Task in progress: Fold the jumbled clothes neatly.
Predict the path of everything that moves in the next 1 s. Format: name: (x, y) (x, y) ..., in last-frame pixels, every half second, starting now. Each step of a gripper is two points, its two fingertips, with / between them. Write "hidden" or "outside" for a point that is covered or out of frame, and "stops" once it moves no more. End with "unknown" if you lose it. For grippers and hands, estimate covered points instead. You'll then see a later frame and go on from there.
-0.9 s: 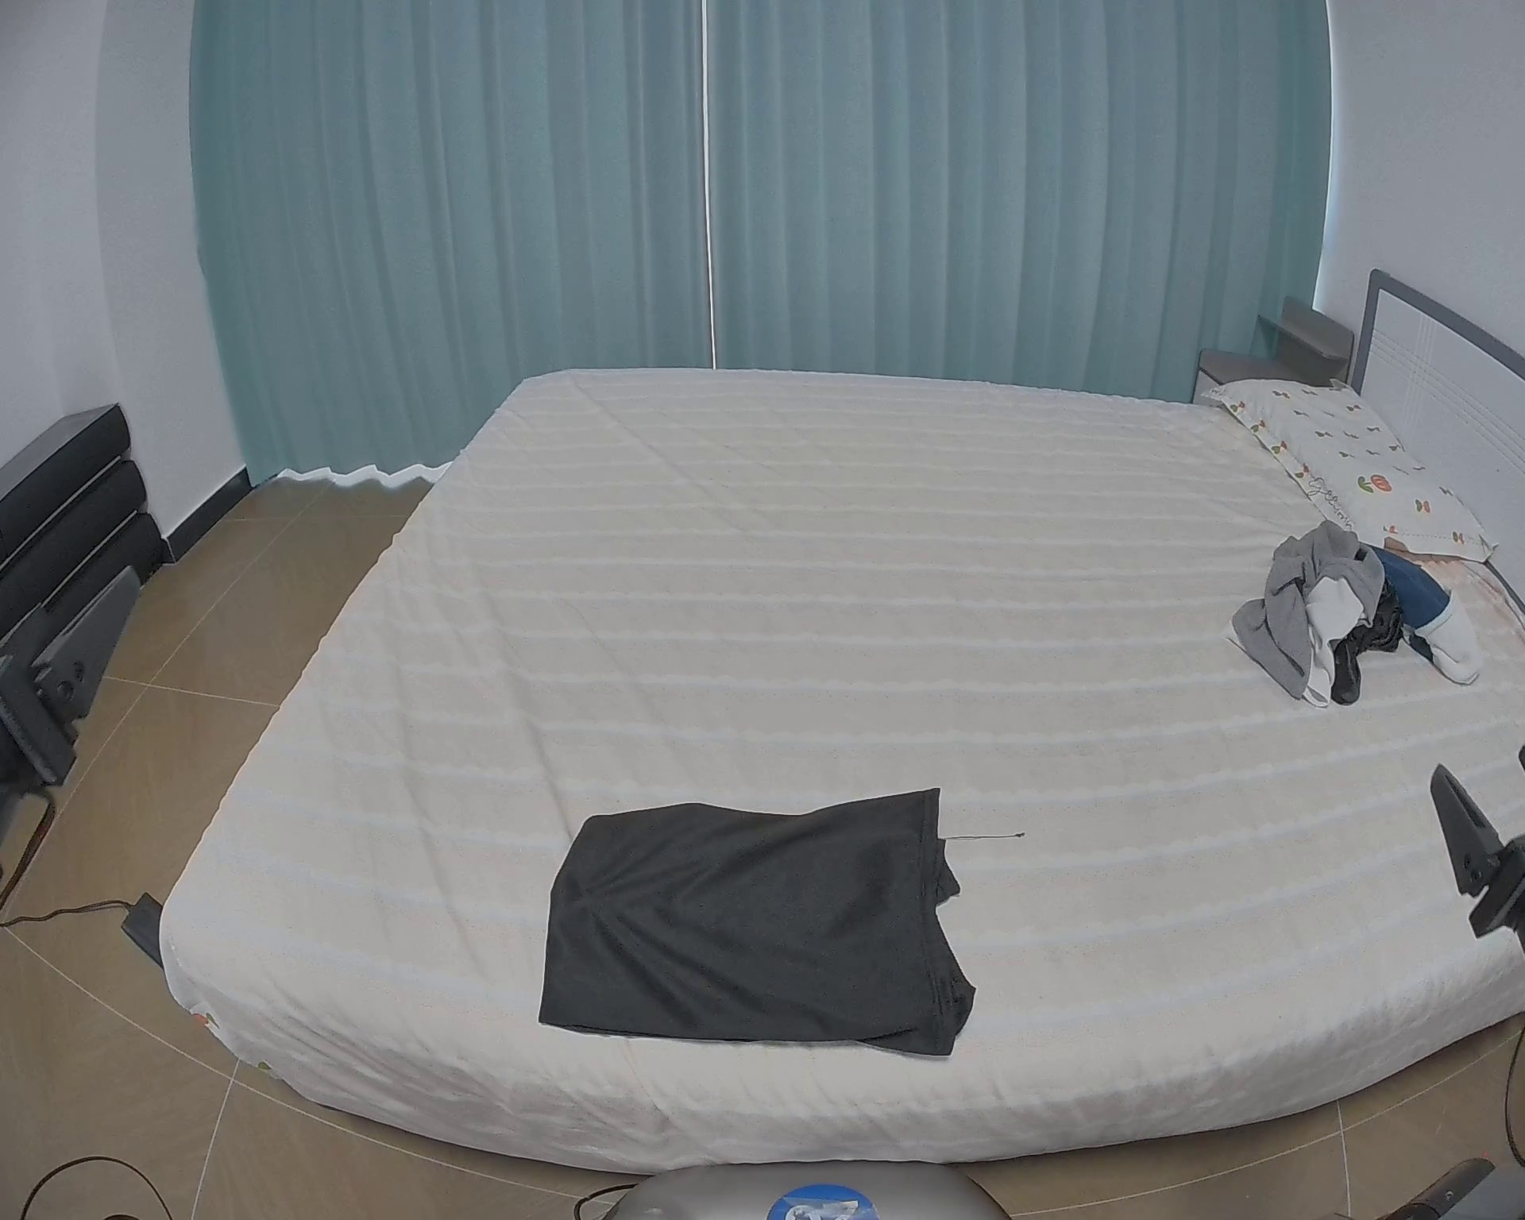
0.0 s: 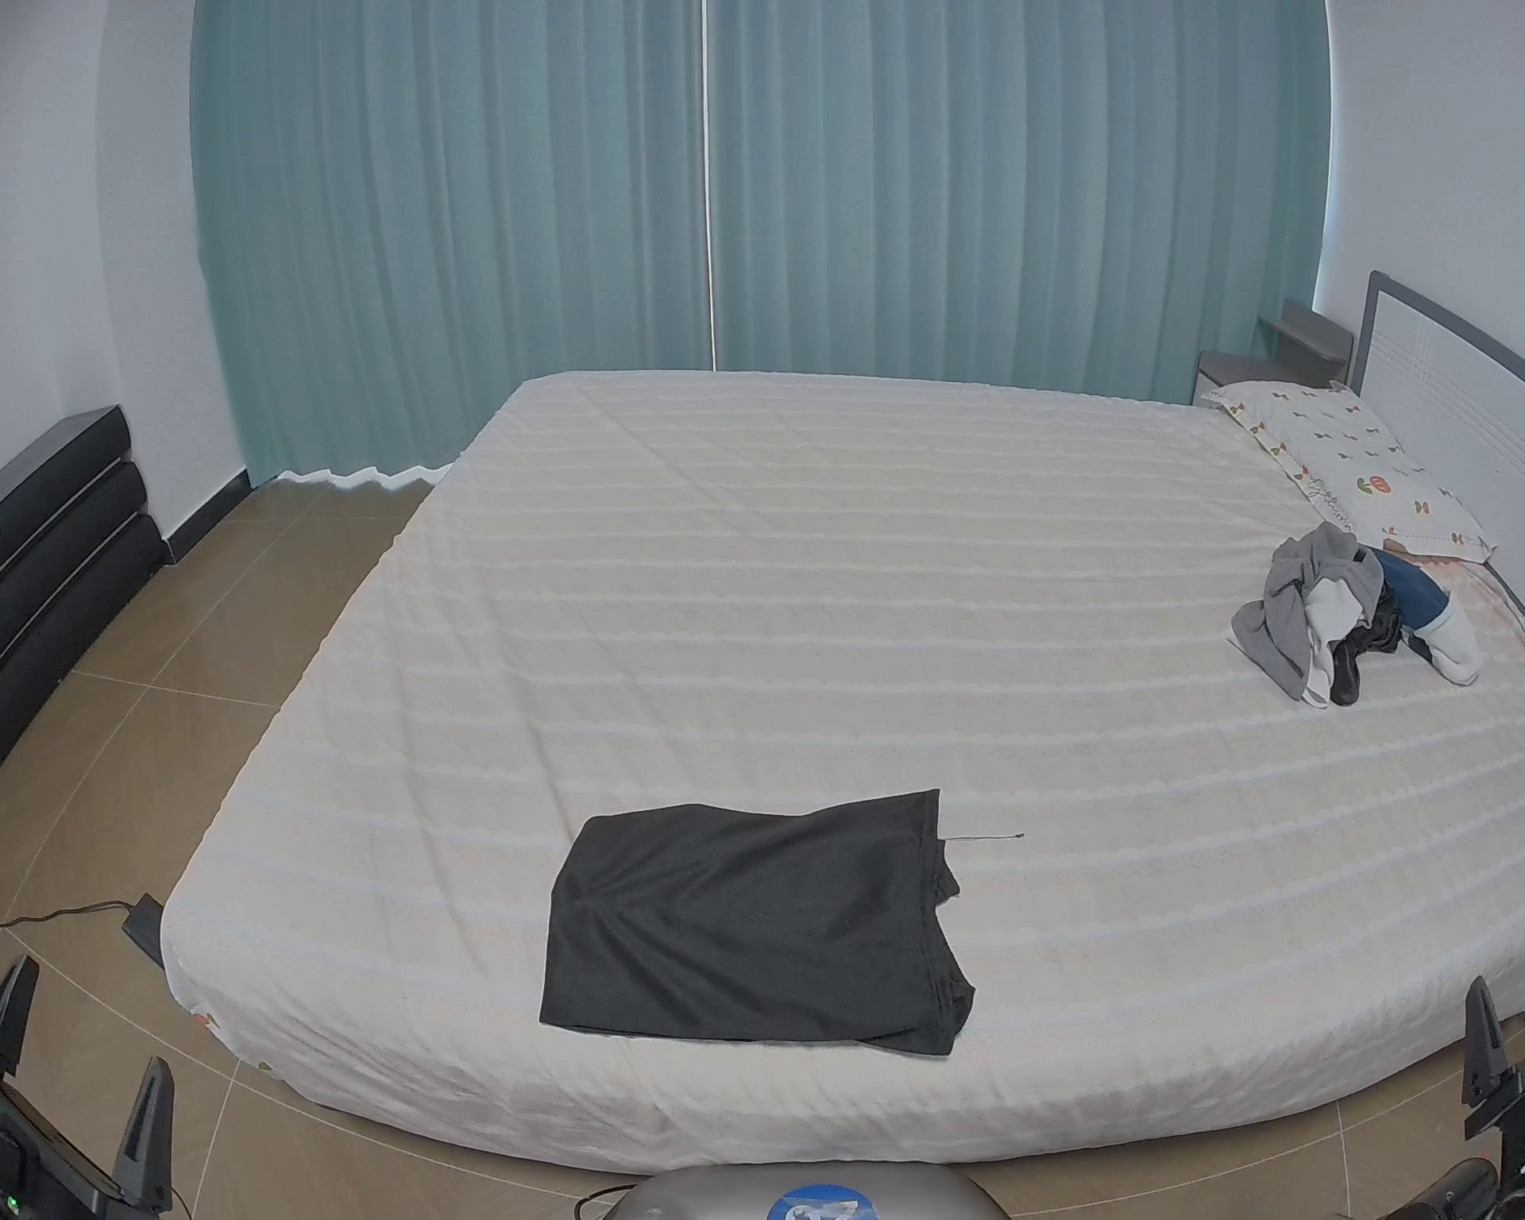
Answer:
robot's left gripper: (30, 958)/(153, 1056) (97, 1013)/(218, 1115) (86, 1013)/(201, 1094)
robot's right gripper: (1488, 968)/outside (1443, 1014)/outside (1419, 1040)/(1505, 975)

